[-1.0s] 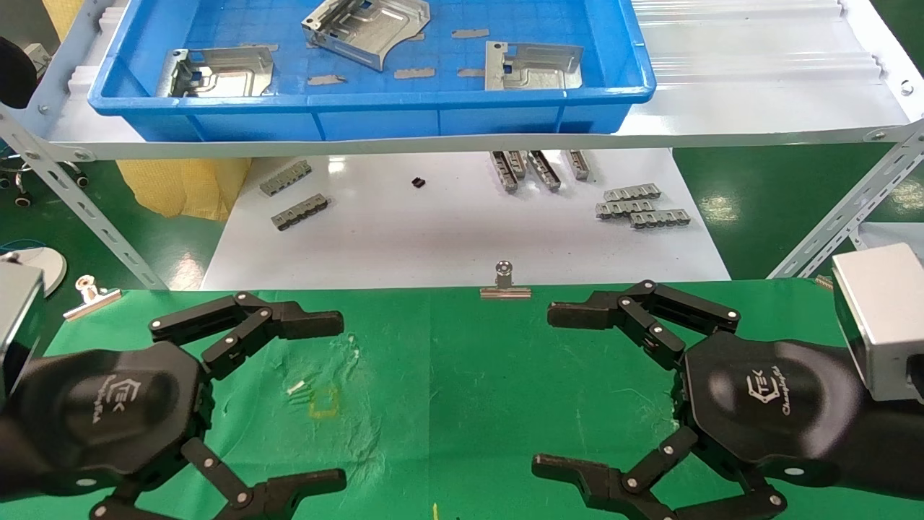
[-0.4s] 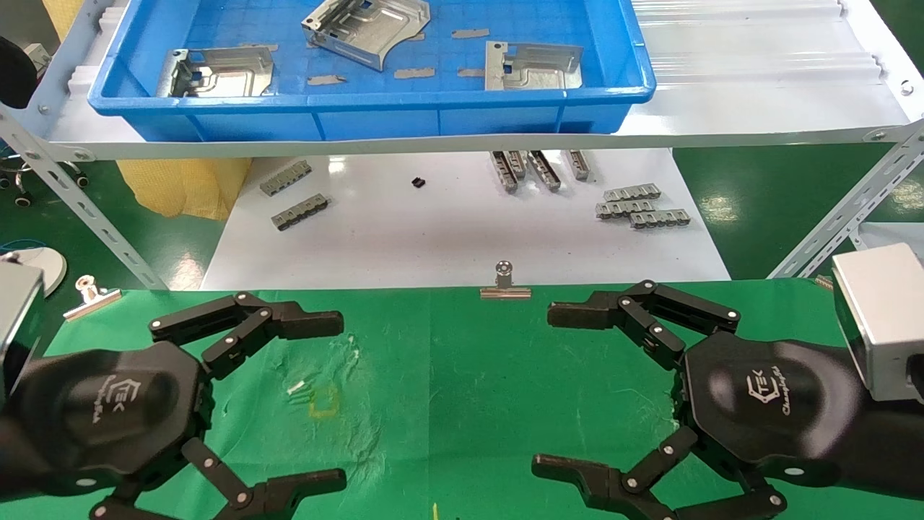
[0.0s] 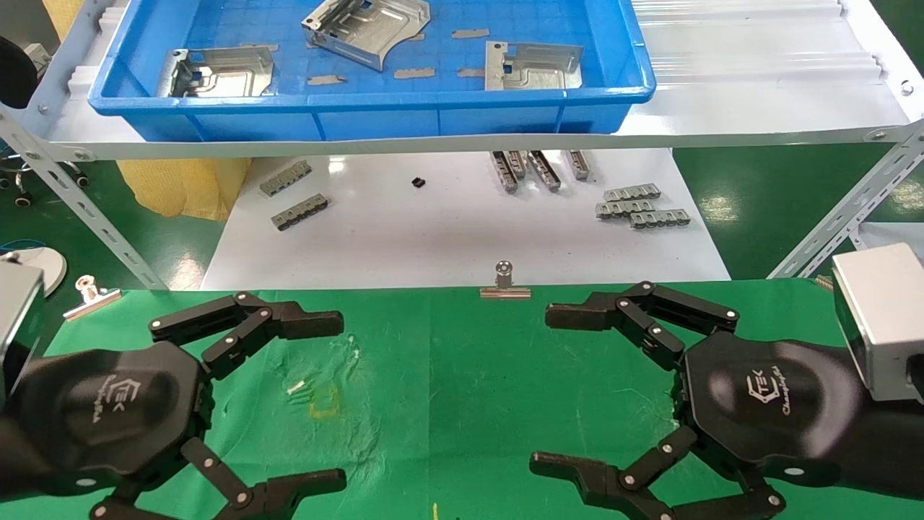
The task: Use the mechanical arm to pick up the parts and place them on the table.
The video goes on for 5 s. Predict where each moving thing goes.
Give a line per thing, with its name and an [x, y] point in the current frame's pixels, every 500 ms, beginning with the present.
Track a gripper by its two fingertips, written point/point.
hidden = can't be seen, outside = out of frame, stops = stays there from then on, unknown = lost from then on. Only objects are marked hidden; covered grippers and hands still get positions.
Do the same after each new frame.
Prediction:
stamped metal bracket: [367, 26] [367, 26] [367, 26] [367, 26] [367, 26] [367, 26] [369, 27] [375, 29] [388, 30] [363, 8] [348, 137]
robot's left gripper: [340, 463]/[338, 336] [340, 463]/[338, 336] [340, 463]/[338, 336] [339, 409]/[332, 291] [355, 76]/[312, 16] outside [372, 13]/outside [374, 25]/[341, 11] [361, 0]/outside outside [316, 141]/[311, 130]
robot's right gripper: [589, 444]/[590, 329] [579, 429]/[581, 337] [568, 401]/[570, 357] [566, 384]/[566, 373] [566, 381]/[566, 375] [566, 381]/[566, 375] [566, 384]/[566, 372] [569, 403]/[570, 356] [581, 431]/[582, 336] [589, 444]/[590, 329] [590, 446]/[591, 328]

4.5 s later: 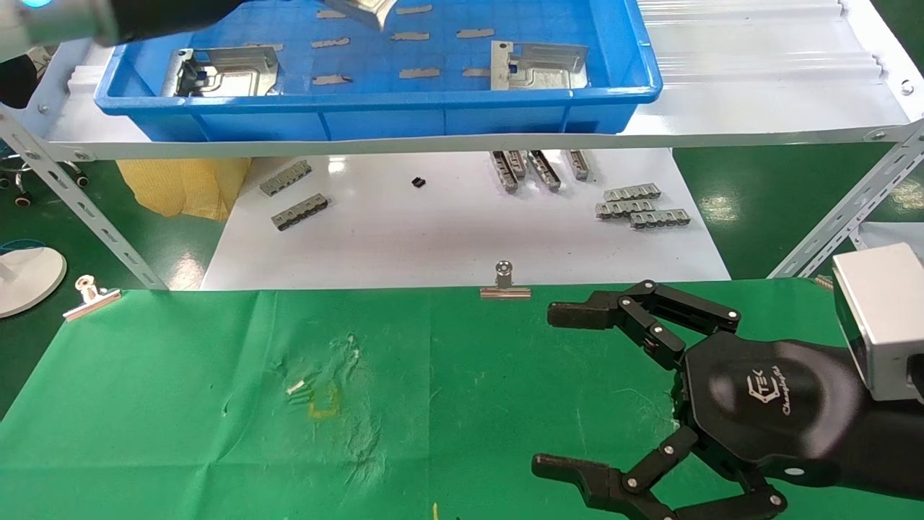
stamped metal bracket: [364, 0] [349, 129] [335, 257] [321, 386] stops
robot's left gripper: outside [316, 122]/[311, 111] [322, 325]/[321, 314] [324, 355]/[324, 344] [324, 359]/[324, 335] [321, 362]/[318, 313] [329, 357]/[320, 291] [337, 353]/[324, 279] [340, 373]/[328, 285] [340, 445]/[337, 325] [339, 476]/[340, 342]

